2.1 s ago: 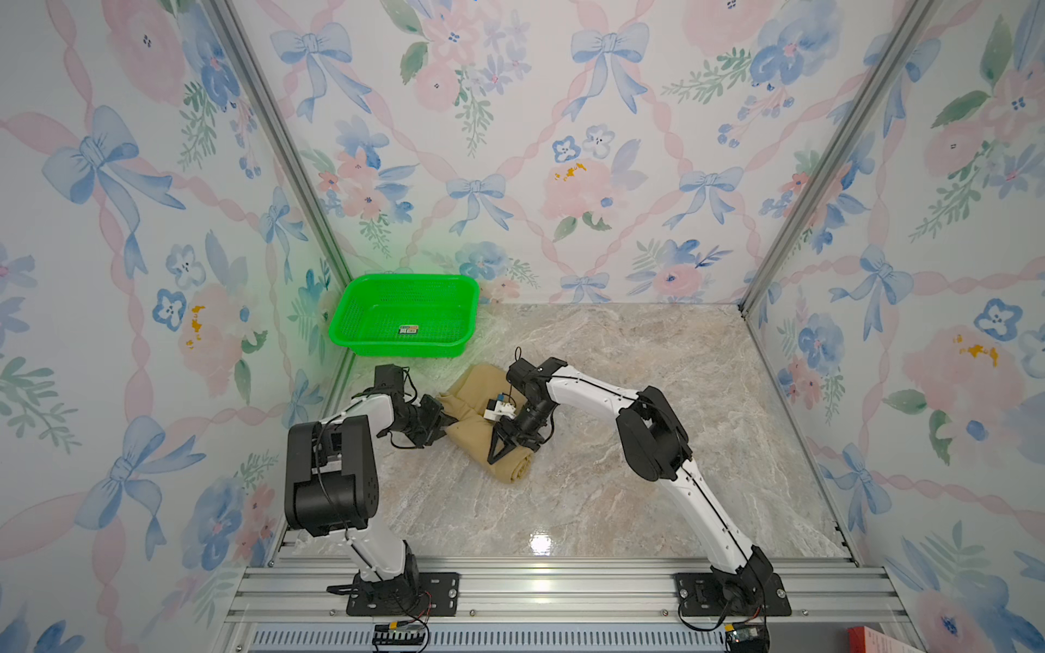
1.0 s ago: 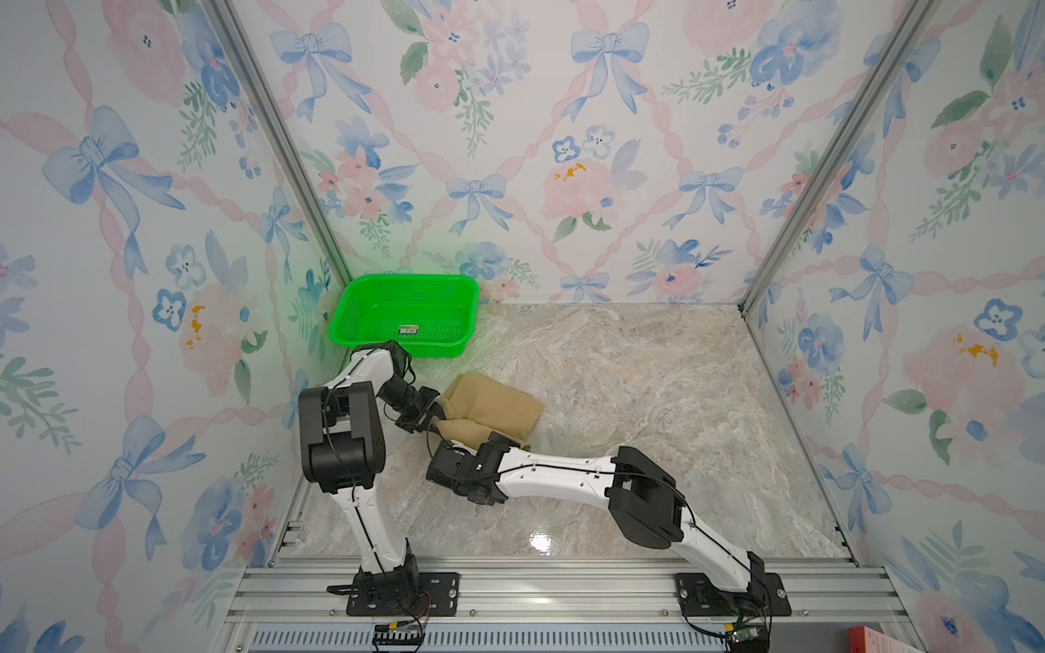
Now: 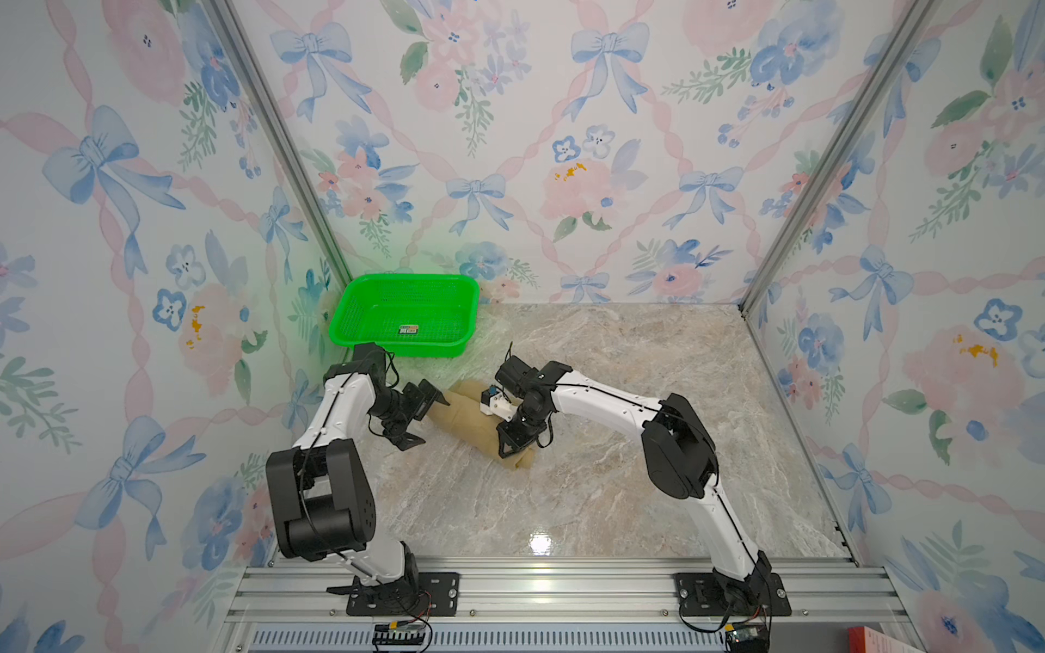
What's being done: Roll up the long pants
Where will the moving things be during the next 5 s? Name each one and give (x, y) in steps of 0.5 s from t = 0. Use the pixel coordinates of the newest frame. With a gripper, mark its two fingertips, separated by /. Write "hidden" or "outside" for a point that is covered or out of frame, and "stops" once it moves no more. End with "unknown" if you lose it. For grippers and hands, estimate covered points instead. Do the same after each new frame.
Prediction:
robot's left gripper: (425, 440)/(448, 404) (442, 425)/(462, 394) (459, 424)/(479, 395) (458, 425)/(480, 395) (455, 428)/(477, 397) (457, 420)/(478, 387) (450, 417)/(472, 384) (453, 431)/(475, 397) (451, 428)/(475, 394) (445, 428)/(471, 396) (435, 422)/(465, 394)

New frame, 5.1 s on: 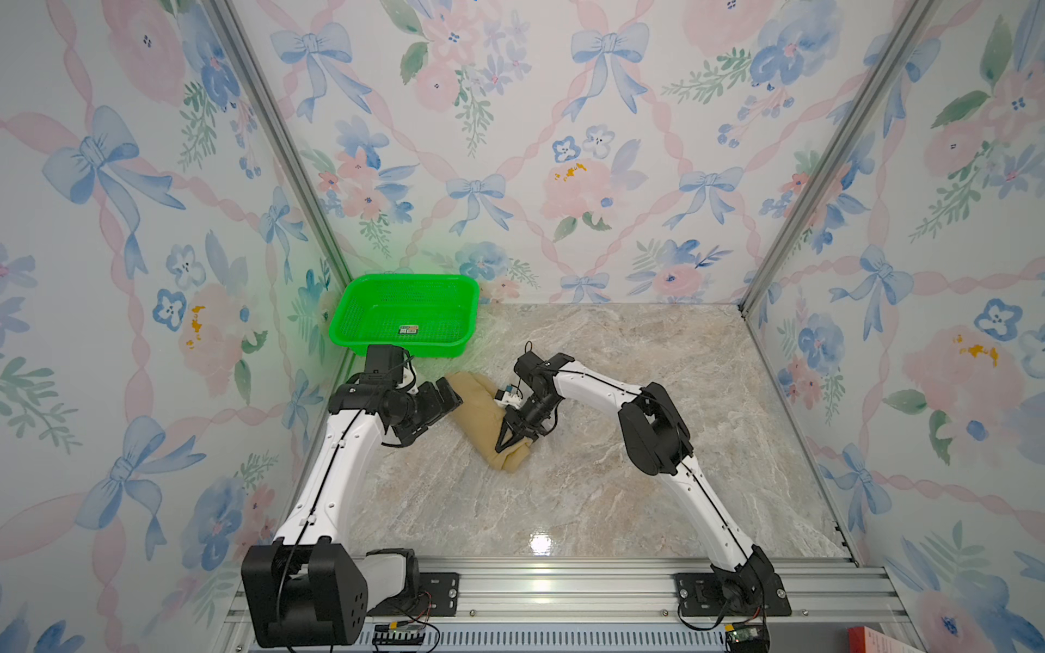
tan long pants: (490, 421) (490, 421) (490, 421) (490, 421) (490, 420) (508, 397) (496, 398) (493, 405) stops
robot's left gripper: (428, 426)/(461, 401) (450, 403)/(476, 381) (433, 394)/(463, 372) (419, 404)/(455, 384) (423, 413)/(459, 392) (430, 418)/(465, 397) (441, 393)/(471, 371) (458, 383)/(483, 355) (446, 390)/(475, 363) (444, 394)/(475, 368) (454, 395)/(482, 365)
robot's right gripper: (498, 450)/(504, 452) (498, 450)/(504, 452) (498, 450)/(504, 452) (498, 450)/(504, 452) (501, 450)/(507, 452) (512, 430)/(519, 430) (500, 430)/(506, 431) (498, 440)/(503, 441) stops

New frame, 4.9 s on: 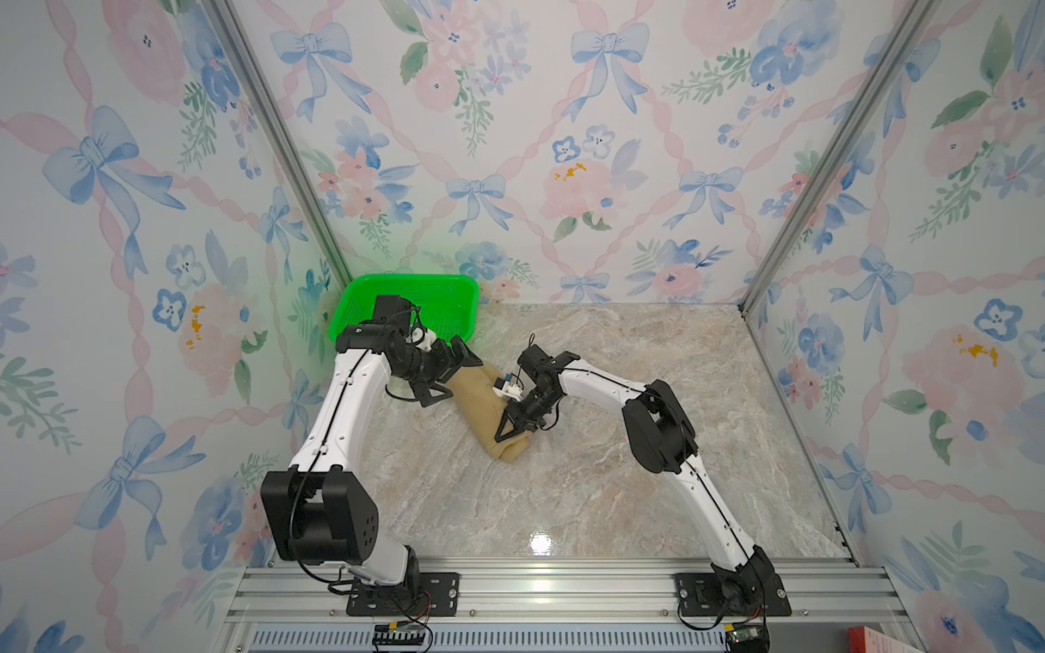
robot's left gripper: (454, 392)/(482, 363) (468, 388)/(468, 388) (448, 405)/(478, 377) (456, 412)/(483, 387) (475, 405)/(479, 401) (468, 415)/(474, 408) (467, 423)/(473, 416) stops
robot's right gripper: (497, 443)/(502, 444) (497, 443)/(502, 444) (497, 443)/(502, 444) (497, 444)/(502, 445) (498, 448)/(503, 449) (503, 452)/(532, 436) (486, 479)/(512, 442) (498, 458)/(520, 422) (484, 467)/(502, 430) (503, 458)/(515, 423) (514, 444)/(522, 416)

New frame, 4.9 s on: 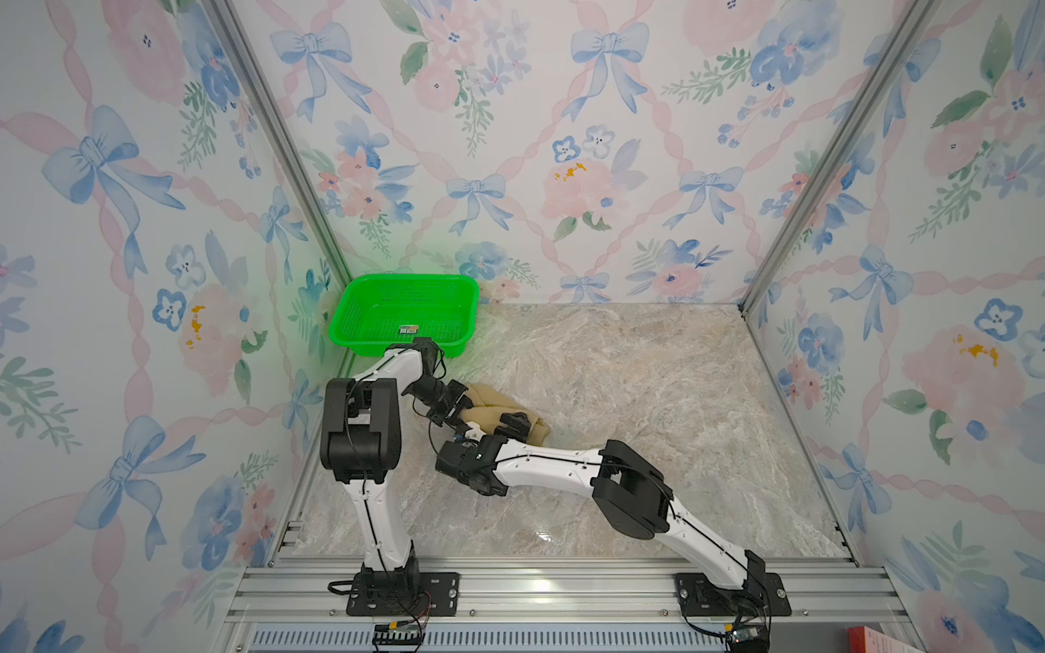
tan long pants: (501, 418) (500, 414) (498, 410) (496, 406) (494, 413) (494, 416) (489, 391) (456, 292) (414, 296) (417, 326) (420, 338)
robot's left gripper: (474, 427)/(479, 419) (474, 428)/(479, 420) (461, 407)/(478, 386) (476, 412)/(476, 411) (468, 430)/(489, 400) (488, 419)/(491, 414) (485, 398)/(491, 391) (451, 292)/(456, 285) (410, 297)/(411, 287) (416, 340)/(420, 324) (389, 312)/(411, 283)
robot's right gripper: (513, 447)/(524, 413) (515, 442)/(519, 432) (516, 441)/(524, 435) (507, 441)/(514, 440) (500, 447)/(507, 449) (500, 446)/(505, 450) (526, 439)/(557, 432) (600, 390)/(635, 394) (614, 379)/(652, 381) (620, 368)/(657, 375) (642, 361)/(681, 366)

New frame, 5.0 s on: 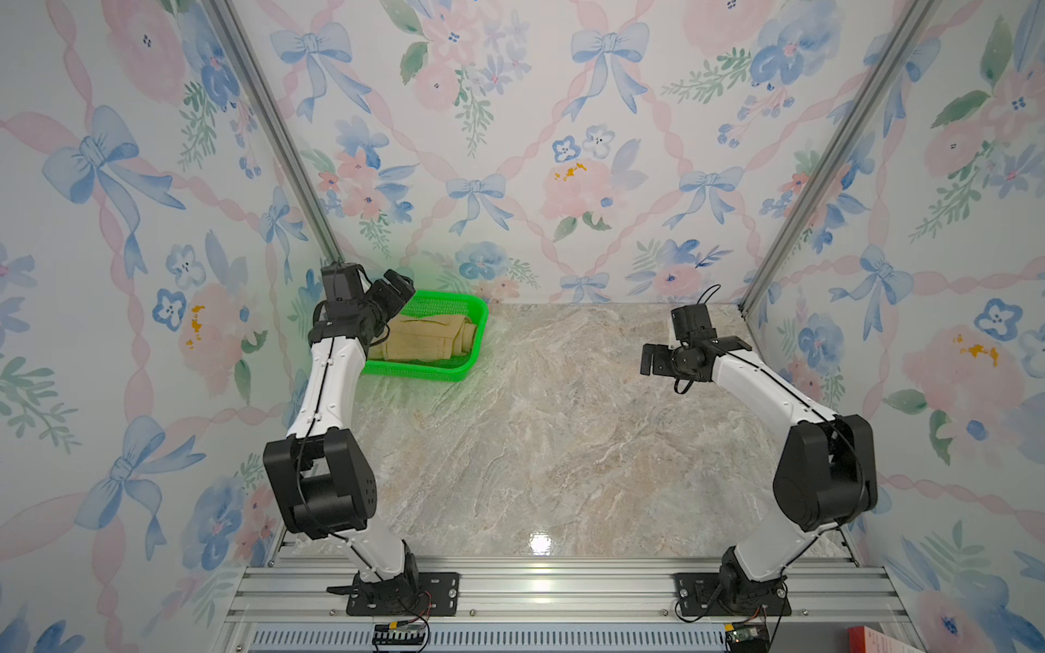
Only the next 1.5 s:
robot's left gripper: (387, 311)/(411, 282) (398, 402)/(434, 389) (396, 409)/(434, 401) (398, 392)/(437, 387)
robot's right gripper: (645, 362)/(684, 367) (673, 395)/(713, 402) (685, 388)/(728, 393) (668, 390)/(709, 390)

